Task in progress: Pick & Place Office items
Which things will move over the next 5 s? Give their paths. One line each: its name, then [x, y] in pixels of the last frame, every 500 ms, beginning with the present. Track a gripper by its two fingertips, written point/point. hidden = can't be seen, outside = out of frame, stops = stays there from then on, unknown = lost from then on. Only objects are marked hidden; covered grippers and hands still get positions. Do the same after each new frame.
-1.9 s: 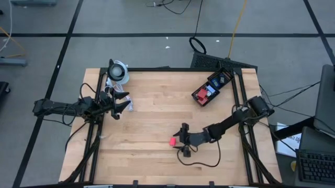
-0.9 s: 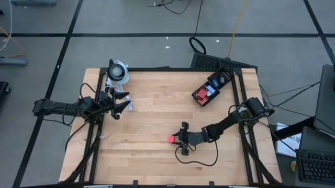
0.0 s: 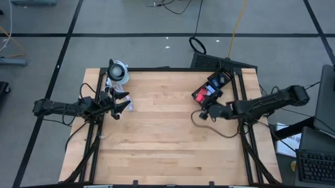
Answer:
small red block: [199, 98] [203, 98] [206, 98] stops
robot's left gripper: [129, 93]/[131, 101] [129, 93]/[131, 101] [129, 93]/[131, 101] [129, 93]/[131, 101] [129, 93]/[131, 101] [129, 93]/[131, 101] [129, 93]/[131, 101] [133, 100]/[135, 109] stops
robot's right gripper: [198, 101]/[201, 96] [206, 99]/[210, 95] [203, 99]/[210, 91] [202, 110]/[204, 98] [214, 106]/[216, 94] [212, 106]/[215, 93] stops

